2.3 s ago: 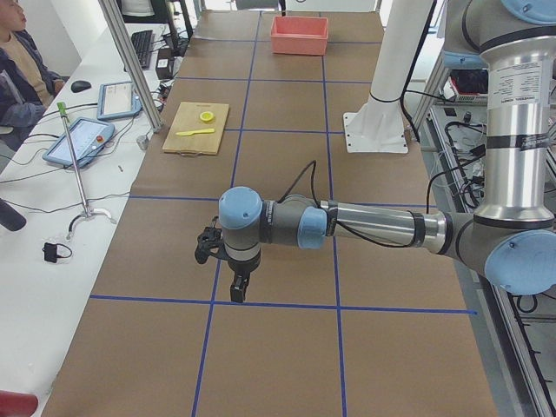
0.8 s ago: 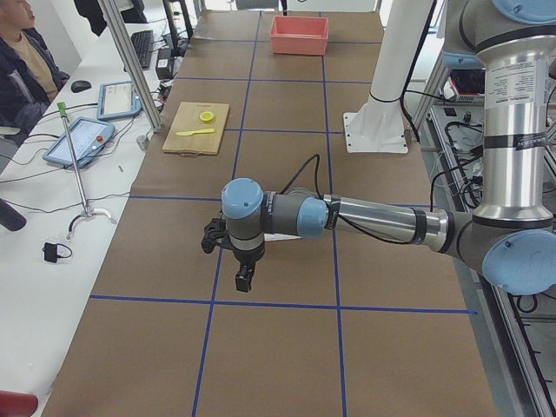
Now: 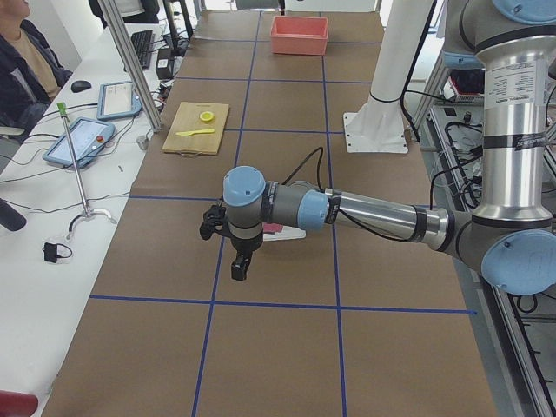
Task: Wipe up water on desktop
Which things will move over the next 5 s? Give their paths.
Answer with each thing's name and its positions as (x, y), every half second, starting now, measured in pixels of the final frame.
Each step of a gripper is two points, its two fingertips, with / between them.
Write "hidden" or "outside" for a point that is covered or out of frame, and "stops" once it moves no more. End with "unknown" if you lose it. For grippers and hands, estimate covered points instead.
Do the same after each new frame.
robot's left gripper: (243, 277)/(254, 249) (243, 276)/(255, 249) (245, 267)/(254, 239) (248, 237)/(254, 212) (255, 224)/(256, 200) (262, 220)/(262, 197) (264, 217)/(264, 202) (264, 217)/(264, 204) stops

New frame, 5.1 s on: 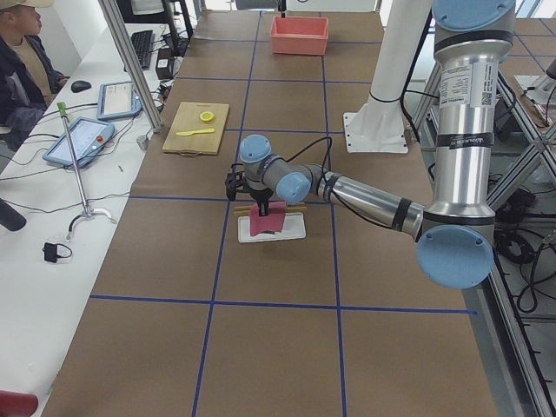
pink cloth: (268, 218) (267, 214) (265, 178) (263, 136) (263, 111) (264, 96) (265, 81) (267, 76) (269, 75) (270, 74) (273, 77)
robot's left gripper: (265, 216)/(265, 207) (265, 207)/(265, 206) (266, 186)/(266, 185) (261, 132)/(260, 131) (261, 90)/(261, 90) (260, 73)/(260, 73) (263, 68)/(262, 68) (263, 68)/(263, 67) (266, 65)/(265, 65) stops
robot's right gripper: (286, 19)/(283, 13) (286, 19)/(283, 13) (285, 19)/(282, 13) (278, 24)/(273, 19) (275, 40)/(270, 36) (282, 51)/(274, 47) (285, 61)/(275, 55) (285, 67)/(274, 60) (284, 70)/(273, 62) (283, 72)/(276, 66) (280, 69)/(280, 69)

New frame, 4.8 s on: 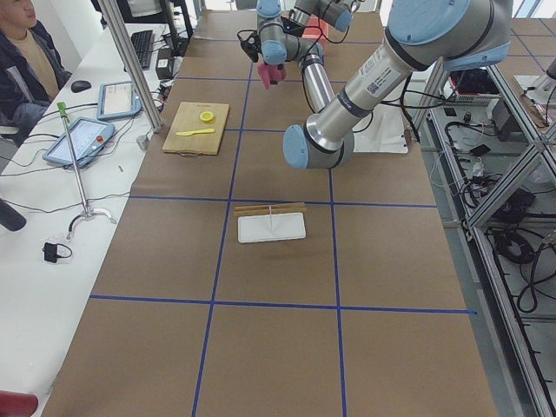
pink cloth: (271, 74) (276, 83) (281, 92) (285, 100) (287, 98) (286, 80) (287, 88) (288, 95) (289, 92) (291, 84) (298, 101)
robot's left gripper: (267, 64)/(267, 63) (267, 64)/(267, 63) (257, 76)/(246, 60) (244, 90)/(231, 71) (239, 101)/(228, 81) (228, 121)/(219, 100) (220, 146)/(215, 123) (216, 165)/(214, 141) (216, 179)/(216, 155) stops
robot's right gripper: (280, 70)/(279, 69) (281, 68)/(280, 68) (289, 78)/(288, 78) (298, 101)/(298, 101) (297, 92)/(297, 91) (293, 72)/(293, 72) (298, 94)/(298, 94) (300, 110)/(300, 110) (296, 83)/(296, 82) (297, 78)/(297, 78) (304, 101)/(304, 101)

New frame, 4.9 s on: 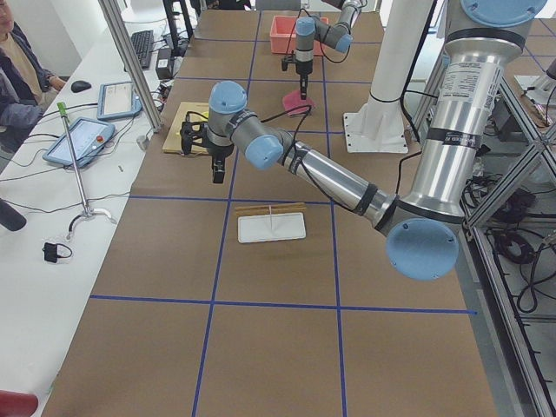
pink cloth: (298, 103) (294, 86) (292, 64) (293, 29) (297, 29) (301, 34) stops
robot's left gripper: (216, 181)/(216, 156) (218, 182)/(218, 157) (220, 196)/(222, 171) (222, 202)/(224, 177) (223, 201)/(224, 175) (223, 199)/(224, 174) (225, 213)/(230, 187) (238, 247)/(247, 221) (253, 261)/(259, 234) (259, 283)/(267, 254) (261, 290)/(268, 260)
robot's right gripper: (305, 99)/(305, 99) (301, 91)/(301, 91) (297, 59)/(296, 58) (299, 24)/(299, 24) (309, 8)/(309, 8) (310, 5)/(308, 1) (304, 4)/outside (291, 5)/outside stops

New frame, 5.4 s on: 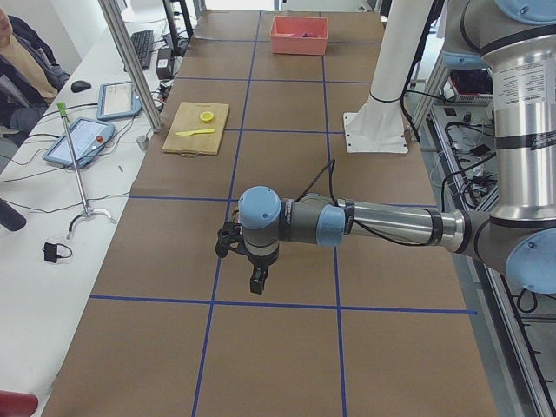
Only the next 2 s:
robot's left gripper: (260, 287)/(268, 258) (255, 283)/(265, 254) (247, 276)/(259, 248) (245, 279)/(257, 250) (249, 283)/(261, 255)

